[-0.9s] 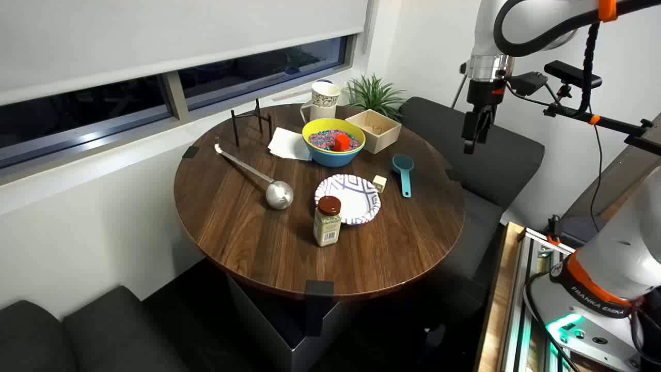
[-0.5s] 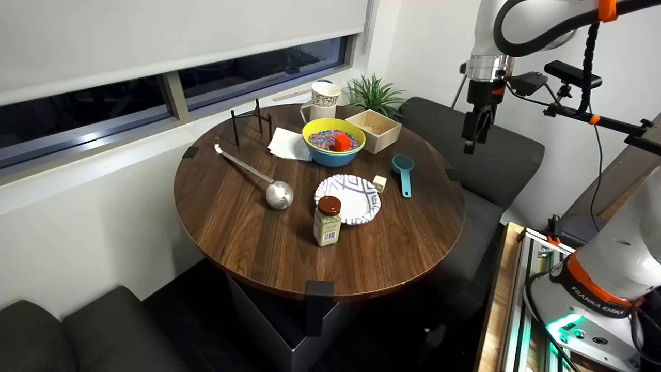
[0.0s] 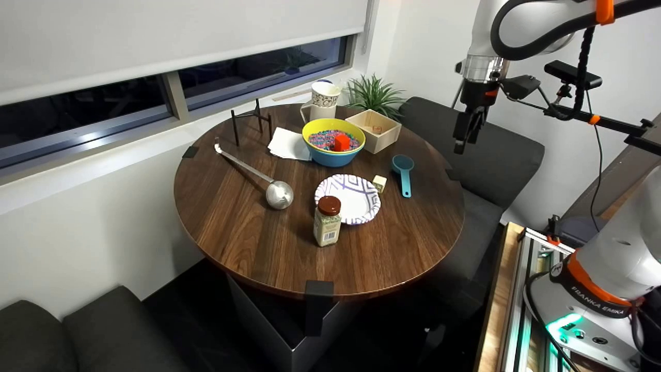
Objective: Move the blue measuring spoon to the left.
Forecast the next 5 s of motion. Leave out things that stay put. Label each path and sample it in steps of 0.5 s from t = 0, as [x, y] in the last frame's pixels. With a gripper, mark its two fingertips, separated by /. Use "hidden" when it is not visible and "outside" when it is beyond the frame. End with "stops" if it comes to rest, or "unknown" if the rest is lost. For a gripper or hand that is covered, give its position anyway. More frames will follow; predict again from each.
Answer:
blue measuring spoon: [404, 173] [404, 173] [404, 173] [404, 173] [402, 168] [396, 155] [377, 141] [329, 142] [293, 145] [290, 155] [288, 165]
gripper: [471, 143]/[459, 153] [436, 151]/[422, 160] [422, 151]/[407, 160] [413, 159]/[406, 163] [408, 162]/[407, 163] [409, 145]/[408, 145] [385, 131]/[383, 131] [332, 127]/[330, 127] [300, 137]/[299, 137] [296, 144]/[295, 145] [296, 149]/[292, 151]

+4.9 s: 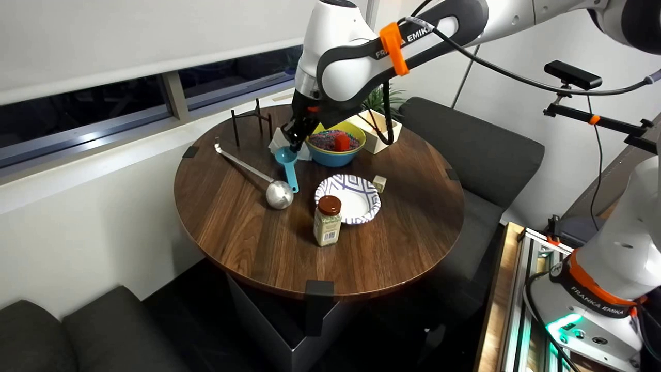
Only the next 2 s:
gripper: [296, 149]/[293, 151] [297, 134]/[282, 142] [324, 98]/[303, 110] [382, 73]/[361, 84] [409, 71]/[390, 81]

